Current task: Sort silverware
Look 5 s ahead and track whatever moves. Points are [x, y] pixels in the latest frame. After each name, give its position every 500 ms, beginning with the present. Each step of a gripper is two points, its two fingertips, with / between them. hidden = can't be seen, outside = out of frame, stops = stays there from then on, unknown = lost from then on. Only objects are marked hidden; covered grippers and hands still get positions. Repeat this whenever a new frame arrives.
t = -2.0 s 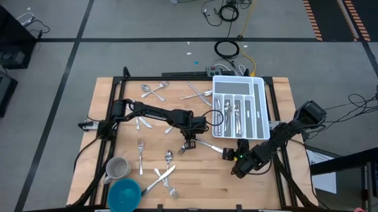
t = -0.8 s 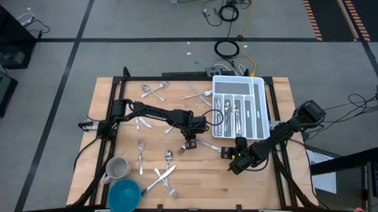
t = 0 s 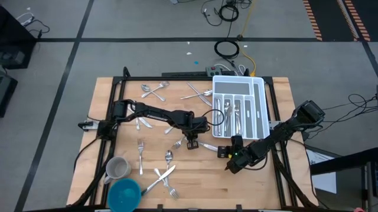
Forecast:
silver table knife: [203, 144] [203, 144] [199, 143] [198, 142] [196, 140] [196, 134] [197, 123] [209, 99] [223, 87] [225, 96] [220, 106]
silver fork: [185, 137] [185, 137] [181, 135] [181, 135] [180, 133] stops
robot's left gripper: [194, 137]/[194, 138] [197, 141]/[197, 142] [199, 137]/[197, 142] [201, 139]/[198, 145] [201, 142]/[199, 145] [198, 140]/[198, 140] [204, 126]/[204, 127] [214, 99]/[214, 99] [229, 76]/[229, 76] [231, 91]/[232, 91] [222, 99]/[222, 98]
robot's right gripper: [221, 150]/[221, 150] [221, 150]/[221, 150] [217, 146]/[217, 146] [216, 146]/[216, 146] [213, 144]/[213, 144] [214, 143]/[215, 143] [220, 154]/[225, 153] [225, 164]/[229, 163] [225, 165]/[229, 164] [226, 166]/[229, 165] [227, 168]/[231, 167]

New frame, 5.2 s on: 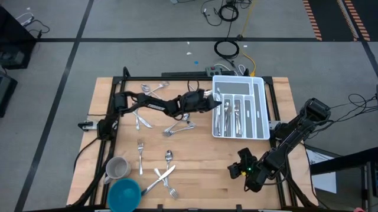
silver table knife: [219, 108] [218, 116] stops
robot's left gripper: [222, 102]/[222, 102] [220, 111]/[220, 111] [219, 110]/[219, 110] [221, 111]/[222, 111] [221, 109]/[224, 110] [220, 106]/[223, 106] [218, 107]/[221, 108] [214, 102]/[218, 105] [201, 85]/[204, 90] [189, 82]/[191, 87] [192, 88]/[193, 93]

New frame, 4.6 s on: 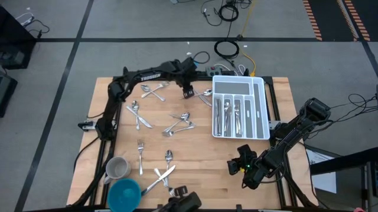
robot's left gripper: [190, 85]/[191, 90] [193, 90]/[194, 95] [195, 92]/[196, 97] [195, 95]/[196, 97] [195, 94]/[195, 97] [200, 92]/[200, 95] [197, 94]/[198, 96] [197, 94]/[197, 96] [197, 95]/[197, 97] [198, 94]/[198, 96] [199, 84]/[199, 86]

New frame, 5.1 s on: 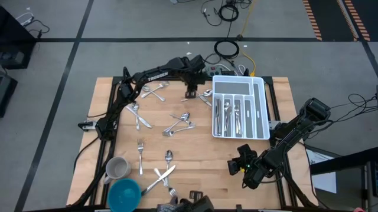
robot's left gripper: [197, 87]/[197, 90] [193, 93]/[194, 99] [196, 95]/[197, 101] [194, 94]/[195, 97] [195, 95]/[195, 97] [201, 91]/[201, 91] [204, 89]/[205, 91] [194, 89]/[196, 93] [196, 94]/[197, 98] stops

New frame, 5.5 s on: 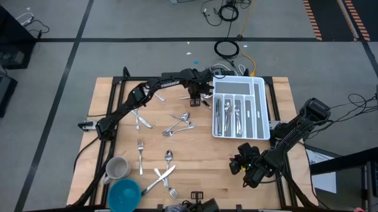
silver spoon: [196, 97] [197, 97] [197, 97] [197, 97] [197, 97] [197, 97] [197, 97] [197, 97] [199, 95] [203, 91] [208, 91]
robot's left gripper: [197, 95]/[197, 97] [200, 95]/[200, 96] [208, 92]/[208, 92] [206, 86]/[206, 87] [194, 89]/[195, 93] [196, 92]/[198, 97] [197, 93]/[198, 96] [198, 95]/[198, 97] [205, 92]/[205, 93] [207, 89]/[207, 89] [207, 85]/[210, 87]

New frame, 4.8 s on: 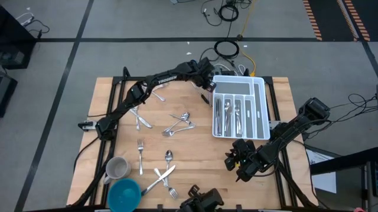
silver spoon: [205, 90] [210, 93] [210, 96] [210, 97] [210, 98] hidden hidden hidden hidden hidden hidden
robot's left gripper: [206, 85]/[208, 86] [210, 81]/[214, 82] [205, 94]/[210, 95] [205, 97]/[210, 98] [207, 97]/[212, 98] [208, 99]/[213, 99] [208, 100]/[213, 100] [211, 98]/[212, 98] [209, 105]/[211, 106] [211, 113]/[215, 115] [209, 114]/[213, 115]

